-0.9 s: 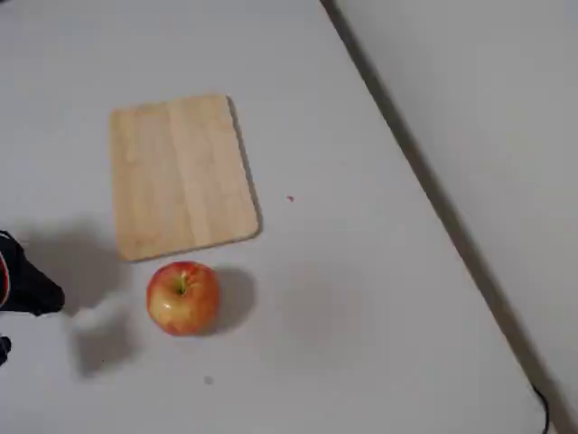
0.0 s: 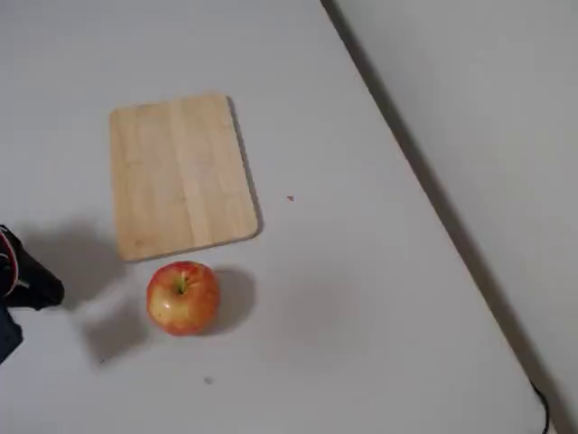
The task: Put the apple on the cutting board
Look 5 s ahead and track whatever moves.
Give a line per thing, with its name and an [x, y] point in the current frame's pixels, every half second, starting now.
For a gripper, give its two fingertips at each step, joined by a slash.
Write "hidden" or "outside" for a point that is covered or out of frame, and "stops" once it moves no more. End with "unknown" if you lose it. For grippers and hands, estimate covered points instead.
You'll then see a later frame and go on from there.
red and yellow apple: [183, 298] [183, 298] [183, 298] [183, 298] [183, 298] [186, 298] [188, 298] [185, 297] [180, 297] [169, 206] [158, 115]
black robot gripper: [63, 291]/[60, 300] [62, 298]/[59, 308] [86, 258]/[70, 283] [140, 241]/[103, 283] [210, 247]/[150, 305] [230, 258]/[161, 313] [238, 271]/[163, 318] [233, 275]/[159, 318] [225, 277]/[154, 317] [208, 185]/[140, 233] [191, 93]/[126, 148]

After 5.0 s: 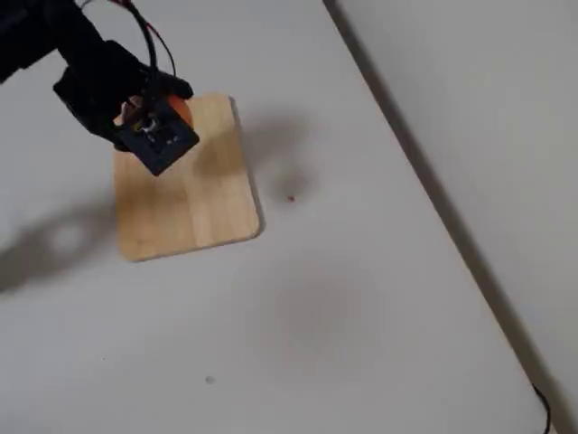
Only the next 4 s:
red and yellow apple: [158, 115] [164, 126] [170, 136] [172, 141] stops
black robot gripper: [191, 93]/[126, 148] [196, 103]/[135, 155] [201, 113]/[145, 162] [202, 100]/[142, 167] [177, 96]/[123, 159] [135, 100]/[97, 141] [101, 147]/[76, 173] [72, 222]/[59, 238] [49, 281]/[45, 290]

